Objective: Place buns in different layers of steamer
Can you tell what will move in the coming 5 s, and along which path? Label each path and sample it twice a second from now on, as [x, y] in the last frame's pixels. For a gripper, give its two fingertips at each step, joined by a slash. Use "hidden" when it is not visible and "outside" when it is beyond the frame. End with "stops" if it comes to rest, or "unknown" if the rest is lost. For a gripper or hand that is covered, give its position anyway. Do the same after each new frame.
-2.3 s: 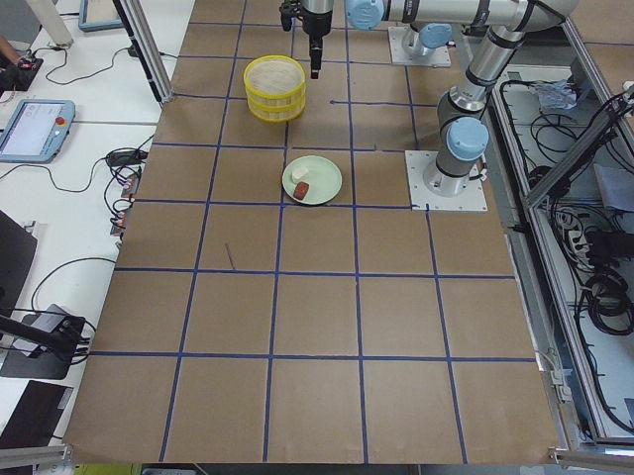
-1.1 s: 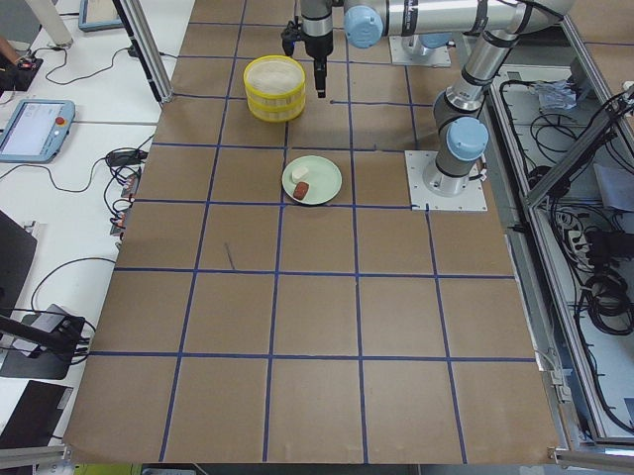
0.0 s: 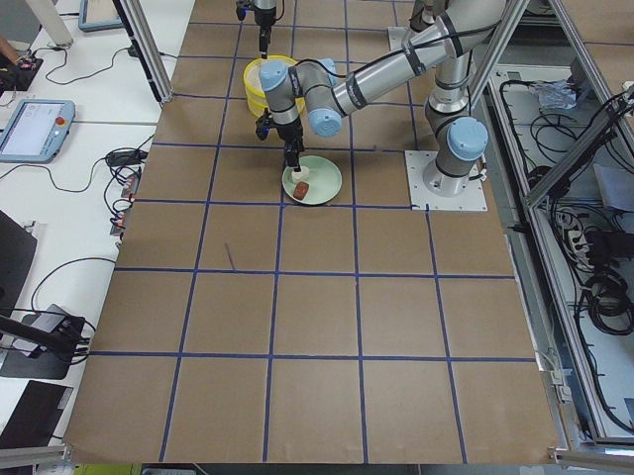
white bun: [299, 174] [300, 174] [300, 173] [299, 172] [289, 161] [279, 150] [272, 120] [265, 88] hidden hidden hidden
yellow steamer layer: [274, 81] [274, 78] [273, 76] [273, 69] [276, 42] [279, 15] [280, 8] [281, 5] [279, 8] [277, 11] [274, 29]
right gripper: [296, 171]/[293, 164] [298, 174]/[295, 166] [299, 177]/[297, 168] [299, 178]/[298, 169] [290, 165]/[290, 157] [282, 152]/[282, 145] [276, 122]/[276, 116] [270, 90]/[270, 84] [268, 101]/[269, 94] [267, 120]/[268, 111] [275, 144]/[276, 134]

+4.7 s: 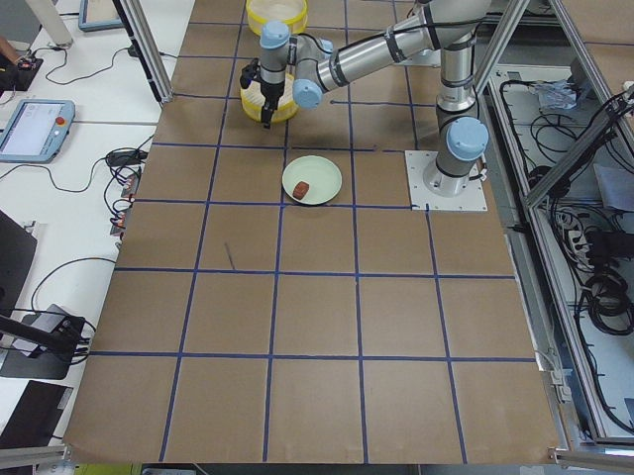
reddish-brown bun: [301, 190] [301, 190] [301, 190] [296, 183] [288, 172] [280, 162] [273, 141] [271, 103] [267, 77] [264, 67] [262, 67]
yellow steamer layer: [276, 13] [272, 41] [267, 68] [266, 77] stops
right gripper: [266, 128]/[267, 118] [281, 156]/[282, 146] [295, 184]/[296, 175] [295, 184]/[296, 176] [288, 174]/[289, 166] [282, 163]/[283, 157] [275, 141]/[277, 135] [273, 104]/[275, 98] [270, 79]/[272, 73] [272, 73]/[272, 67] [279, 82]/[279, 74]

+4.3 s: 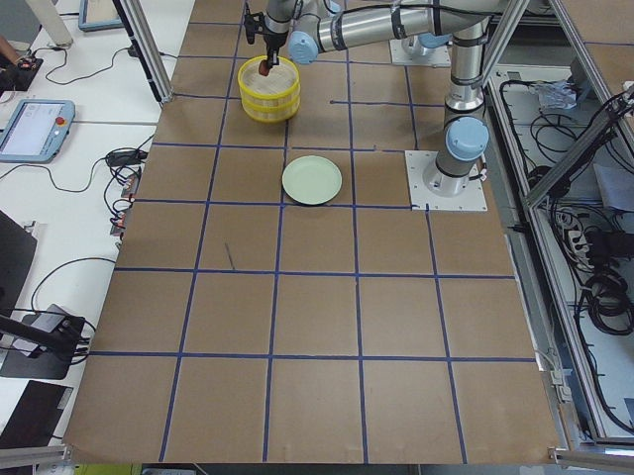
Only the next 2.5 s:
right gripper: [268, 69]/[269, 63] [276, 78]/[276, 71] [284, 87]/[283, 79] [292, 93]/[291, 84] [303, 85]/[302, 77] [309, 80]/[308, 72]

